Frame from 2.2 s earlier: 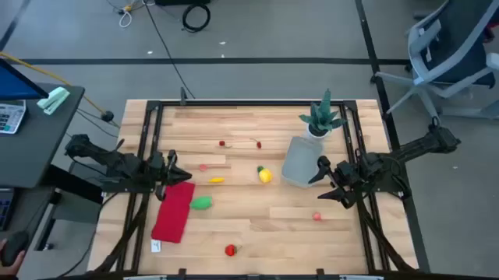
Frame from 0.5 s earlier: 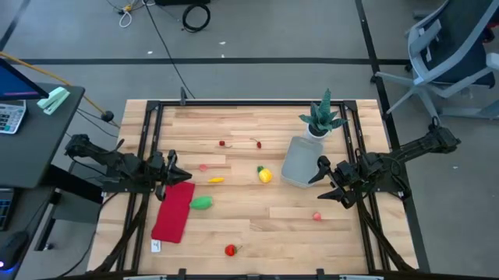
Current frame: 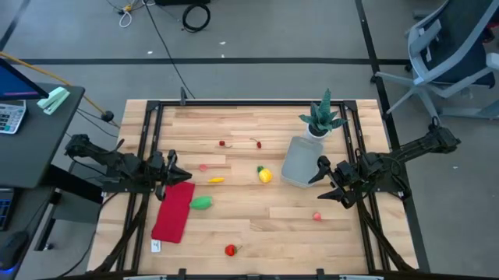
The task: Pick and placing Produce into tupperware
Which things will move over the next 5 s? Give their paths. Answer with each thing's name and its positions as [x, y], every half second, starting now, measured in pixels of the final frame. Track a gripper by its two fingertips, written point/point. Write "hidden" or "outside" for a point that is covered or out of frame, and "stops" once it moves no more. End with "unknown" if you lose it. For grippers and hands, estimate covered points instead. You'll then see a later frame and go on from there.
robot's left gripper: [192, 175]/[191, 177] [191, 173]/[190, 174] [189, 166]/[189, 167] [181, 157]/[179, 164] [172, 151]/[171, 160] [179, 162]/[179, 171] [187, 181]/[186, 191] [195, 191]/[195, 202] [200, 195]/[200, 206] [201, 198]/[201, 210] [203, 198]/[203, 211]
robot's right gripper: [318, 198]/[308, 183] [318, 198]/[308, 183] [343, 182]/[331, 165] [300, 212]/[290, 193] [266, 218]/[255, 200] [264, 211]/[255, 191] [258, 177]/[264, 164] [255, 181]/[262, 168] stops

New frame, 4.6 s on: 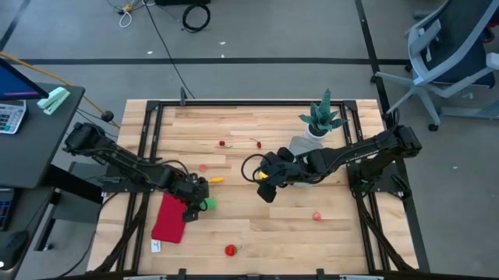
green toy vegetable: [205, 204] [205, 205] [207, 205] [224, 194] [242, 183] [263, 164] [296, 166] [301, 168] stops
robot's left gripper: [201, 199]/[202, 211] [204, 198]/[203, 211] [208, 199]/[207, 211] [213, 199]/[212, 209] [240, 181]/[239, 192] [261, 157]/[260, 168] [298, 162]/[297, 172] [296, 160]/[296, 170] [296, 163]/[295, 174] [283, 161]/[282, 171] [243, 176]/[243, 185]
robot's right gripper: [255, 181]/[262, 168] [255, 181]/[262, 168] [255, 181]/[262, 168] [255, 178]/[263, 165] [268, 152]/[279, 142] [303, 124]/[319, 119] [306, 122]/[321, 117] [309, 125]/[324, 120] [309, 128]/[325, 122] [316, 140]/[330, 133] [313, 182]/[325, 174]

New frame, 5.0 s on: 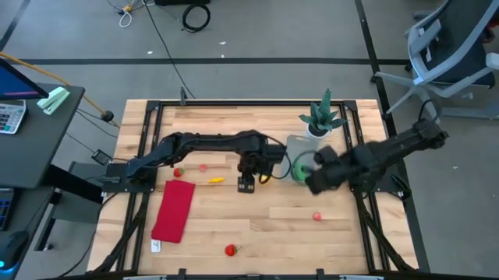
robot's left gripper: [243, 176]/[243, 185] [229, 173]/[228, 182] [197, 148]/[200, 157] [188, 165]/[192, 171] [210, 173]/[213, 177] [214, 173]/[217, 177] stops
robot's right gripper: [313, 182]/[325, 174] [311, 211]/[324, 204] [310, 225]/[324, 220] [316, 223]/[329, 216] [314, 219]/[327, 211] [312, 219]/[324, 211] [314, 217]/[319, 214] [297, 202]/[299, 200] [295, 159]/[298, 157] [303, 144]/[306, 142] [294, 150]/[297, 148]

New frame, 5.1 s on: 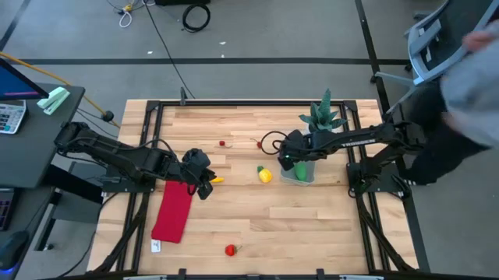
green toy vegetable: [300, 171] [300, 171] [300, 171] [300, 171] [300, 171] [300, 171] [300, 171] [300, 171] [300, 171] [304, 169] [309, 177]
translucent tupperware container: [300, 159] [300, 159] [300, 159] [300, 159] [300, 159] [300, 159] [300, 159] [300, 159] [300, 159] [307, 159] [313, 161]
robot's right gripper: [294, 152]/[297, 150] [293, 153]/[297, 150] [290, 156]/[297, 150] [278, 161]/[284, 152] [268, 174]/[275, 163] [261, 176]/[269, 166] [264, 174]/[272, 165] [264, 178]/[272, 169] [261, 178]/[269, 169] [265, 182]/[272, 172] [263, 178]/[271, 168]

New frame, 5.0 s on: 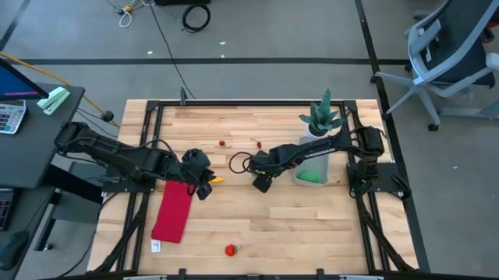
robot's right gripper: [263, 178]/[271, 168] [264, 177]/[269, 168] [269, 181]/[273, 170] [261, 181]/[263, 166] [258, 179]/[260, 165] [259, 180]/[260, 166] [259, 174]/[260, 164] [263, 169]/[265, 161] [300, 157]/[307, 149] [312, 159]/[318, 153] [309, 159]/[315, 150]

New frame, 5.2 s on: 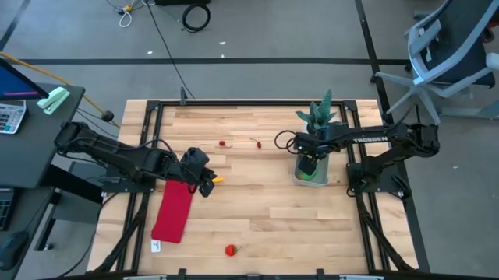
red toy strawberry: hidden [178, 172] [178, 172] hidden hidden hidden hidden hidden [262, 160] [304, 157] hidden
robot's left gripper: [214, 172]/[217, 176] [208, 161]/[212, 164] [190, 164]/[194, 169] [182, 168]/[187, 174] [182, 167]/[186, 172] [182, 170]/[186, 175] [184, 170]/[185, 171] [212, 170]/[212, 170] [261, 158]/[261, 158] [304, 155]/[304, 155] [313, 164]/[313, 164]
robot's right gripper: [308, 161]/[315, 150] [306, 168]/[312, 160] [296, 167]/[301, 157] [282, 184]/[286, 172] [282, 184]/[286, 173] [281, 184]/[285, 173] [281, 184]/[285, 173] [284, 179]/[287, 167] [307, 142]/[313, 131] stops

